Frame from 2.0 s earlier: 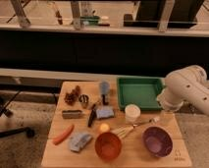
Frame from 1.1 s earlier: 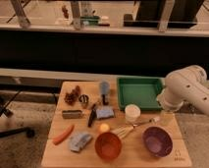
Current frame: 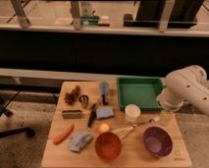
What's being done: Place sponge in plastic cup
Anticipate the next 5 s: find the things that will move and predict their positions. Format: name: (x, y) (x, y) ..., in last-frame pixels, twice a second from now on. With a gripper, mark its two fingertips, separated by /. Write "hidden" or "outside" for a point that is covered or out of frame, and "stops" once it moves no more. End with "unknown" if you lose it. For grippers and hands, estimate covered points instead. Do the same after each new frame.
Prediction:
robot's right gripper: (163, 123)/(157, 99) (163, 123)/(157, 99) (163, 123)/(157, 99) (162, 123)/(156, 100) (157, 124)/(150, 100) (151, 127)/(144, 102) (144, 128)/(137, 103) (139, 129)/(133, 104) (134, 129)/(127, 104) (129, 129)/(122, 104) (125, 129)/(118, 105)

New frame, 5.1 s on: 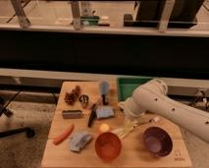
robot's right gripper: (125, 129)/(118, 105) (121, 129)/(113, 105) (117, 127)/(109, 104) (115, 125)/(107, 102) (113, 124)/(105, 101) (112, 124)/(104, 101) (111, 124)/(103, 102) (109, 121)/(102, 100) (108, 119)/(101, 98) (107, 118)/(100, 98) (109, 118)/(102, 99)

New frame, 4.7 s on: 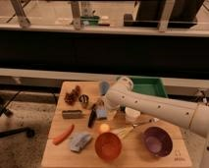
robot's right gripper: (108, 118)/(100, 98) (109, 119)/(102, 99) (108, 119)/(101, 100) (108, 119)/(100, 101) (108, 120)/(100, 101) (108, 119)/(100, 101) (110, 120)/(102, 102) (110, 120)/(101, 102) (110, 122)/(101, 104) (109, 122)/(101, 105) (108, 122)/(100, 106)

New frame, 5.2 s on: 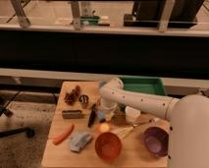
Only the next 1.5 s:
blue sponge: (105, 115) (105, 115) (104, 112) (103, 109)
robot's right gripper: (106, 119)/(101, 109) (104, 115)/(103, 113) (104, 114)/(103, 111) (102, 110)/(101, 107)

